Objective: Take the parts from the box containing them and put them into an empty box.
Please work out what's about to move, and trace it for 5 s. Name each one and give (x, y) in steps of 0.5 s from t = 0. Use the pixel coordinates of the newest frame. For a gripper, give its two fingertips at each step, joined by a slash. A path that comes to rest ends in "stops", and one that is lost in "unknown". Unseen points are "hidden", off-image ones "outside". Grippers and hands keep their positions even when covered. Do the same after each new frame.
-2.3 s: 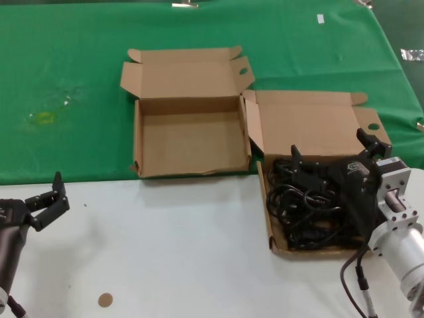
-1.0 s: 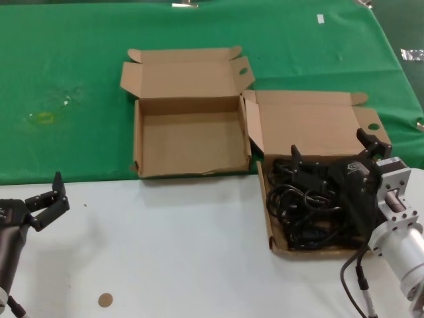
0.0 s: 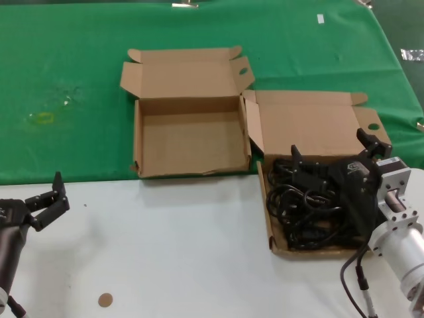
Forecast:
black bundled power cord: (321, 207) (321, 207) (321, 207) (321, 207) (321, 207) (321, 207) (321, 207) (321, 207) (320, 199) (314, 171) (284, 138)
robot's left gripper: outside/(60, 173) outside/(58, 171) outside/(50, 168) (12, 167)/(38, 165) (21, 165)/(30, 164) stops
robot's right gripper: (296, 150)/(359, 134) (299, 148)/(362, 133) (300, 150)/(361, 121) (307, 193)/(343, 137) (332, 224)/(341, 159) (332, 224)/(334, 162) (329, 221)/(329, 168) (331, 222)/(329, 185) (324, 212)/(323, 193) (322, 185)/(322, 175) (287, 144)/(287, 134)

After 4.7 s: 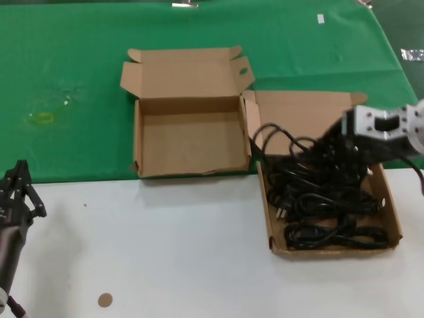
black bundled power cord: (311, 154) (261, 130) (202, 119) (184, 120) (186, 120) (190, 122) (187, 126) stops
robot's left gripper: (23, 165)/(28, 164) (23, 165)/(28, 164) (23, 165)/(28, 164) (23, 165)/(28, 164) (23, 165)/(28, 164) (23, 165)/(28, 164) (23, 165)/(28, 164) (22, 165)/(29, 164) (17, 165)/(33, 164) (3, 169)/(46, 166) outside/(55, 170)
robot's right gripper: (312, 162)/(312, 152) (264, 139)/(264, 129) (199, 124)/(200, 114) (189, 128)/(189, 118) (192, 127)/(192, 118) (198, 125)/(198, 113) (197, 123)/(198, 101) (197, 132)/(198, 85) (177, 145)/(190, 90) (173, 148)/(203, 94) (195, 144)/(239, 100)

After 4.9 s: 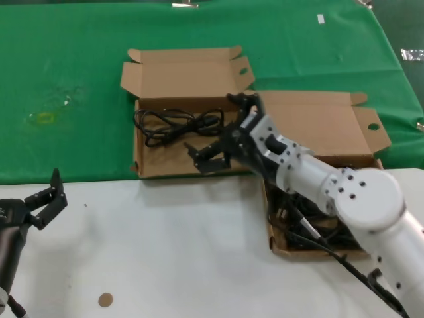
robot's right gripper: (188, 145)/(230, 99) (228, 143)/(281, 110) (283, 148)/(344, 129) (296, 150)/(358, 134) stops

